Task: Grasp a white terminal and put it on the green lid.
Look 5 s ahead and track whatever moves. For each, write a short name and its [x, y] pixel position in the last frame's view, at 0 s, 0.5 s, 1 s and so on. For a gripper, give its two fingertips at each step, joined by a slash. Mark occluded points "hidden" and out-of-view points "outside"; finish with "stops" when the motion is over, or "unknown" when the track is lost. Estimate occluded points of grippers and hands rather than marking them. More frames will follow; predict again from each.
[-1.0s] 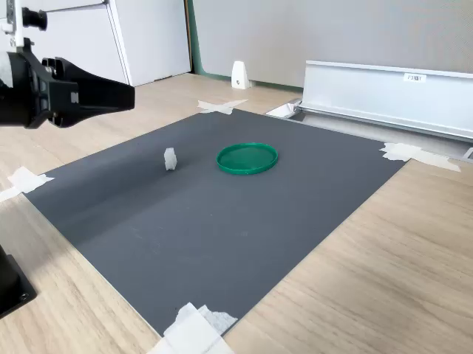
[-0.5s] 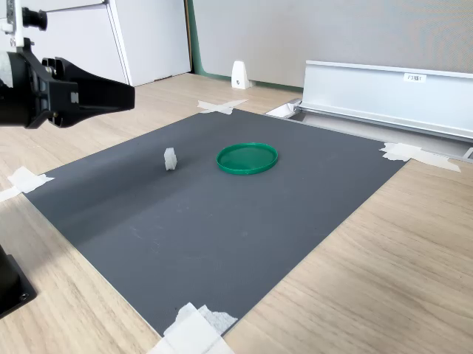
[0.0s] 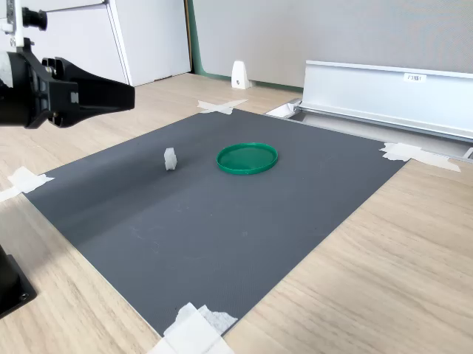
white terminal block: [170, 159] [170, 159] [170, 159] [170, 159] [170, 159] [170, 159] [170, 159] [170, 159] [170, 159] [169, 153] [220, 144]
gripper: [126, 96]/[126, 96] [126, 96]/[126, 96] [135, 69]/[135, 69] [162, 128]/[162, 128] [145, 122]/[183, 127] [137, 133]/[180, 142] [150, 146]/[191, 156] [150, 153]/[191, 164] [155, 159]/[185, 167] [166, 161]/[172, 162] [230, 131]/[236, 132]

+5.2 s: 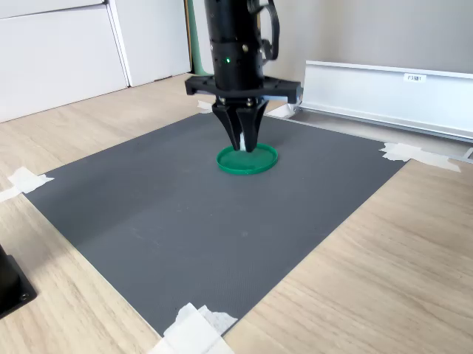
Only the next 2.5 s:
white terminal block: [245, 140] [248, 152] stops
gripper: [241, 141]/[248, 142] [237, 153]/[258, 157] [226, 127]/[267, 132] [227, 32]/[233, 32] [131, 49]/[135, 50] [130, 85]/[133, 87]

